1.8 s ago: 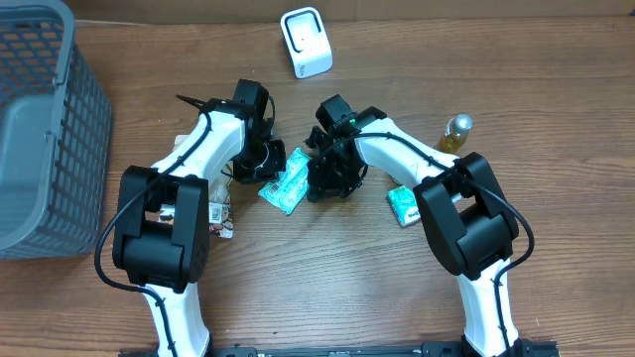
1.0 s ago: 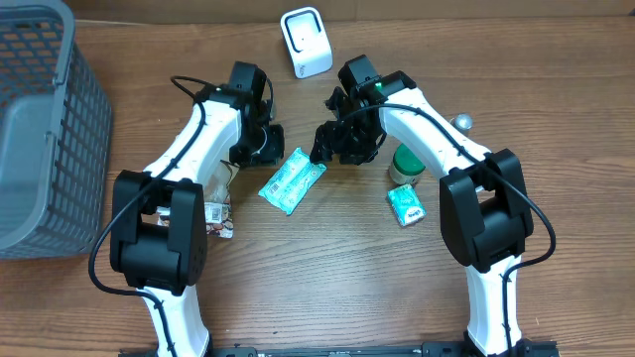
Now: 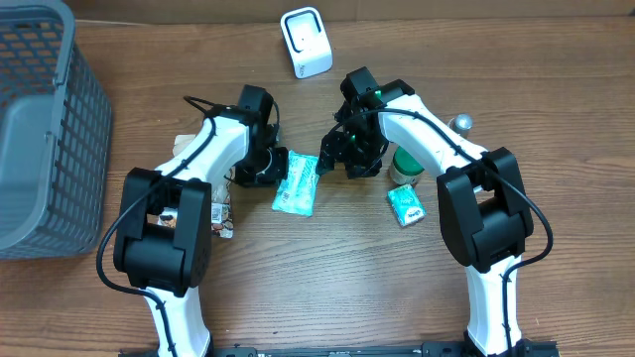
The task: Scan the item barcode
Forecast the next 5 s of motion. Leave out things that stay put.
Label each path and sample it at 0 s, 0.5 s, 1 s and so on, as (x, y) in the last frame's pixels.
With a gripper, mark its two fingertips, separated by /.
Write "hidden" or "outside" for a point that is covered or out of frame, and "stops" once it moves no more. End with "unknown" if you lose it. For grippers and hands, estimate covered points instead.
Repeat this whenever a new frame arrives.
robot's left gripper: (278, 183)/(278, 183) (280, 171)/(281, 171) (285, 174)/(285, 173) (288, 181)/(288, 181) (289, 169)/(289, 169) (295, 169)/(295, 169) stops
robot's right gripper: (320, 172)/(347, 175) (316, 165)/(343, 168) (316, 164)/(342, 167) (312, 167)/(338, 171) (311, 171)/(336, 175) (311, 171)/(336, 175) (310, 171)/(335, 175) (308, 169)/(326, 174) (307, 172)/(320, 177) (308, 173)/(319, 177) (311, 176)/(314, 177)

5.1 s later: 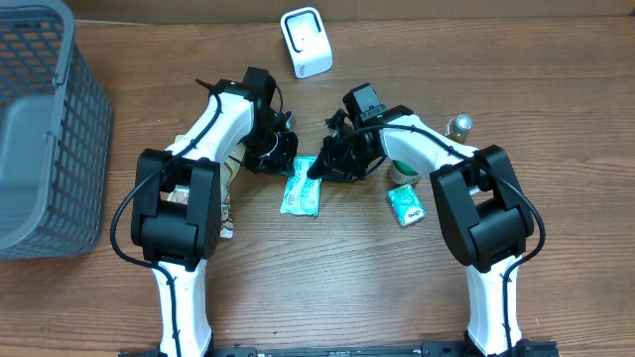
large teal packet: (302, 185) (300, 186) (301, 116) (301, 22) hidden hidden (300, 16) (300, 18) (300, 29) (301, 32) hidden
robot's left gripper: (292, 173)/(293, 173) (290, 171)/(290, 171) (210, 86)/(217, 83) (141, 74)/(186, 56) stops
robot's right gripper: (311, 177)/(314, 178) (312, 178)/(313, 179) (314, 146)/(315, 146) outside outside (299, 10)/(299, 10) (301, 10)/(301, 10) (302, 20)/(302, 20) (295, 39)/(295, 39) (297, 35)/(297, 35) (318, 77)/(318, 77)

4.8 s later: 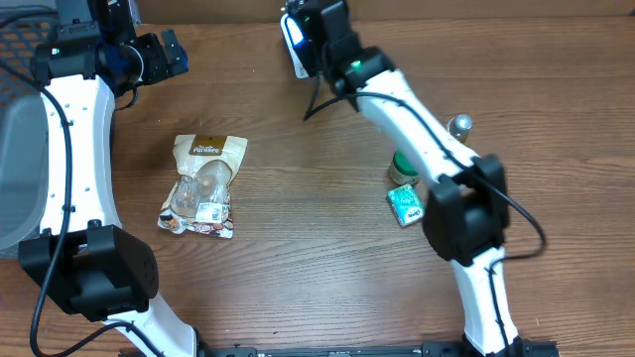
large teal packet: hidden (332, 168) (340, 175) (341, 177) (341, 177) (341, 177) (341, 177) (349, 177) (382, 179) (389, 176) (389, 176)
jar with green lid: (408, 164) (408, 164) (408, 164) (408, 164) (408, 164) (408, 164) (408, 164) (408, 164) hidden (428, 168) (428, 168)
robot's right gripper: (314, 38)/(314, 38) (330, 146)/(331, 146) (343, 170)/(348, 168) (326, 155)/(336, 153) (283, 165)/(289, 163) (283, 163)/(284, 163) (286, 169)/(287, 168) (313, 169)/(317, 167) (359, 161)/(372, 157) (313, 156)/(352, 152) (304, 158)/(343, 156)

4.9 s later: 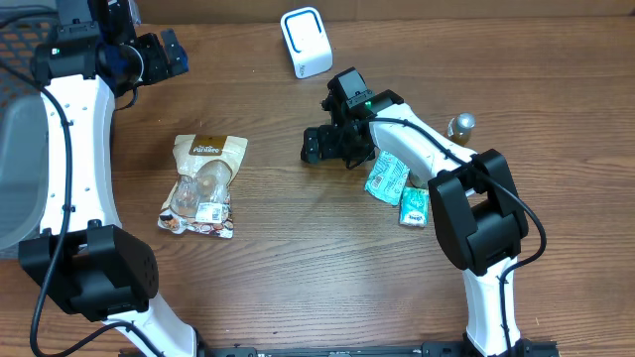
beige snack bag with clear window: (203, 186) (203, 186) (203, 186) (203, 186) (203, 186) (203, 186) (211, 184) (222, 177) (259, 177) stops
robot's left gripper: (139, 75)/(185, 56) (139, 75)/(185, 56) (138, 69)/(184, 51) (167, 106)/(188, 97) (166, 147)/(167, 147) (186, 184)/(186, 184) (209, 185)/(209, 185) (222, 176)/(223, 176) (270, 184)/(270, 184) (236, 155)/(236, 155) (217, 180)/(218, 180)

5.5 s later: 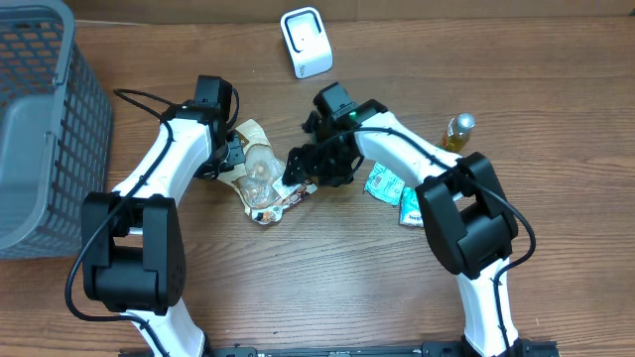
beige snack bag with clear window: (258, 175) (243, 173) (240, 173) (242, 173) (242, 172) (249, 177) (252, 180) (253, 180) (260, 181) (271, 181) (271, 181)
robot's left gripper: (220, 165)/(222, 165) (222, 164)/(225, 163) (233, 157)/(235, 156) (250, 150)/(251, 150) (212, 138)/(212, 138) (242, 151)/(242, 150) (256, 137)/(256, 137) (200, 175)/(200, 175) (231, 166)/(232, 165) (262, 151)/(265, 150) (240, 150)/(242, 149)
robot's right gripper: (287, 183)/(318, 183) (263, 184)/(299, 175) (260, 179)/(293, 165) (295, 167)/(327, 162) (308, 158)/(341, 153) stops

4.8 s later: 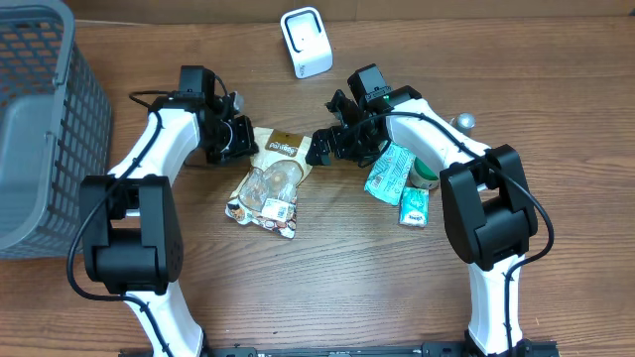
beige snack bag with clear window: (271, 181) (271, 181) (286, 193) (289, 198) (290, 198) (290, 198) (292, 196) (287, 193) (283, 191) (281, 191) (277, 192)
robot's left gripper: (254, 149)/(256, 149) (238, 150)/(240, 149) (272, 157)/(272, 157) (273, 149)/(275, 149) (255, 180)/(256, 180) (254, 199)/(256, 198) (253, 208)/(254, 208) (249, 207)/(251, 207) (247, 206)/(251, 206) (247, 205)/(251, 205) (247, 164)/(251, 164)
robot's right gripper: (310, 161)/(344, 156) (309, 159)/(343, 155) (310, 159)/(344, 154) (310, 161)/(344, 156) (310, 164)/(343, 161) (310, 167)/(344, 164) (302, 175)/(334, 172) (276, 182)/(302, 180) (281, 182)/(295, 181) (283, 185)/(290, 185) (282, 184)/(284, 184)

